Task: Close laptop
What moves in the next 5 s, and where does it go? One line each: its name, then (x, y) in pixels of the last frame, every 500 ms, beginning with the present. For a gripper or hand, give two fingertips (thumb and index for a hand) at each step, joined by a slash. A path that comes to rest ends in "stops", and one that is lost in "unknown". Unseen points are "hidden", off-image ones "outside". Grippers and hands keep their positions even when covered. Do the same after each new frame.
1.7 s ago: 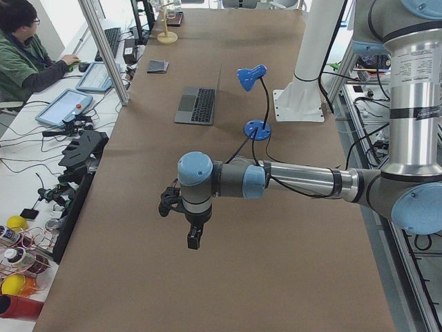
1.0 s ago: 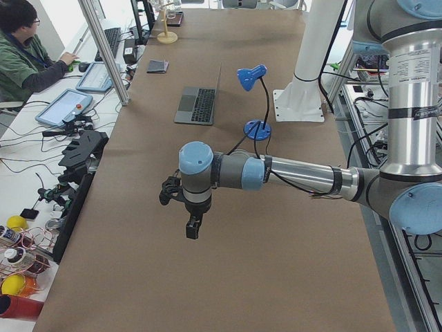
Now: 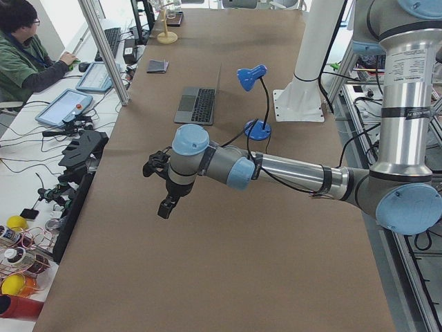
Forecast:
hand on the left: outside outside outside outside outside outside (48, 64)/(53, 64) (41, 43)/(46, 42) (38, 39)/(43, 37) (37, 41)/(41, 38) (37, 42)/(40, 39)
hand on the right: (70, 54)/(77, 57) (71, 55)/(78, 58) (72, 55)/(79, 59) (71, 54)/(78, 57) (71, 54)/(78, 57) (71, 55)/(79, 58) (73, 55)/(81, 58) outside outside (66, 41)/(71, 41) (66, 41)/(71, 41)
robot's left gripper: (165, 215)/(180, 196) (157, 208)/(174, 190) (167, 186)/(182, 169) (192, 158)/(203, 140) (215, 135)/(222, 118) (229, 115)/(231, 110) (233, 98)/(233, 98) (232, 94)/(232, 94) (229, 92)/(229, 92) (222, 93)/(222, 93) (213, 93)/(213, 93)
robot's right gripper: (232, 1)/outside (230, 2)/outside (228, 8)/(226, 3) (227, 21)/(227, 19) (233, 39)/(234, 39) (239, 50)/(239, 50) (236, 55)/(236, 55) (231, 60)/(231, 60) (228, 64)/(228, 64) (226, 65)/(226, 65) (221, 65)/(221, 65)

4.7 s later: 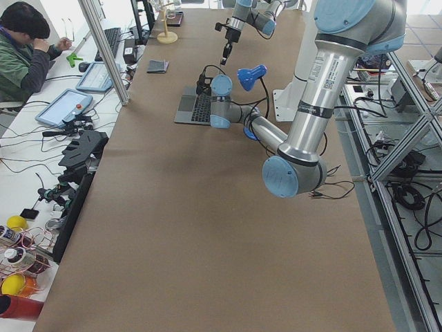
robot's left gripper: (219, 93)/(219, 93) (209, 94)/(209, 94) (201, 95)/(201, 95) (192, 99)/(192, 99) (185, 108)/(185, 108) (184, 115)/(184, 115) (185, 107)/(185, 107) (183, 112)/(186, 101) (176, 130)/(185, 115) (162, 168)/(177, 153) (174, 210)/(187, 189)
robot's right gripper: (224, 65)/(224, 65) (219, 66)/(219, 66) (209, 67)/(209, 67) (200, 71)/(200, 71) (195, 77)/(195, 77) (192, 81)/(192, 81) (192, 78)/(192, 78) (192, 63)/(194, 61) (203, 36)/(206, 31) (216, 13)/(215, 6) outside

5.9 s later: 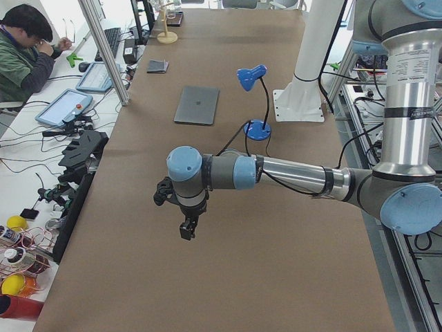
hand on the left: (39, 44)/(41, 41) (38, 44)/(40, 41) (38, 44)/(40, 41) (38, 45)/(41, 41) (39, 45)/(41, 41) (38, 44)/(40, 41) (37, 44)/(40, 41) (37, 43)/(39, 40) (37, 43)/(39, 41) (42, 44)/(45, 42) (49, 45)/(53, 43)
robot's left gripper: (197, 234)/(208, 211) (202, 237)/(212, 214) (204, 239)/(214, 215) (206, 243)/(215, 219) (211, 247)/(219, 223) (211, 247)/(219, 222) (207, 243)/(216, 219) stops

